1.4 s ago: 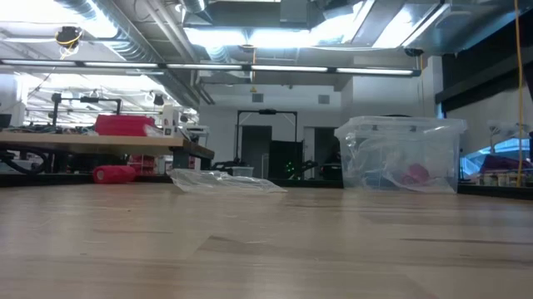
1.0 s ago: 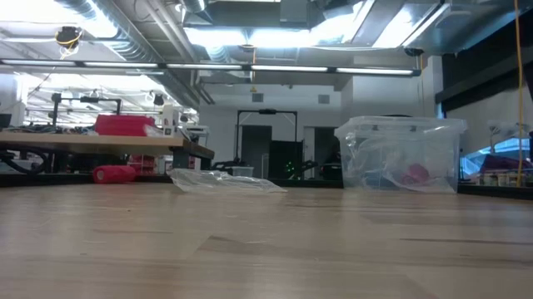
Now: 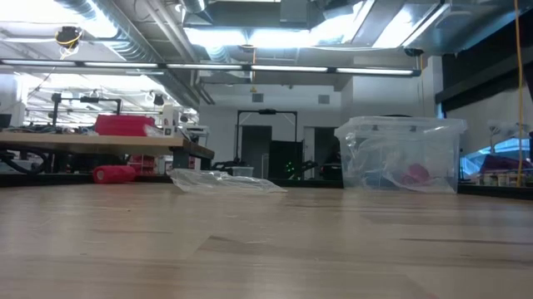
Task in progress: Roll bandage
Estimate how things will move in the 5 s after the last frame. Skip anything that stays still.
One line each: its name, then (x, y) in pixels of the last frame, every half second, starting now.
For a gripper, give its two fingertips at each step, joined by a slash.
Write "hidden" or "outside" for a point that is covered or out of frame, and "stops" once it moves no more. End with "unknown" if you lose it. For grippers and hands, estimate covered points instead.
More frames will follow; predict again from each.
robot's left gripper: outside outside outside outside outside (233, 9)/(233, 9) outside outside outside outside outside

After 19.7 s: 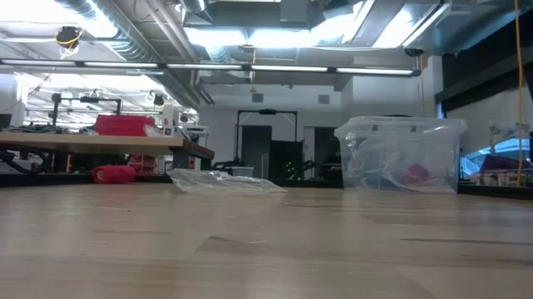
green bandage: hidden hidden hidden hidden hidden hidden hidden hidden hidden (318, 3) (305, 8)
robot's right gripper: outside outside outside outside outside outside outside outside outside outside outside/(294, 27)

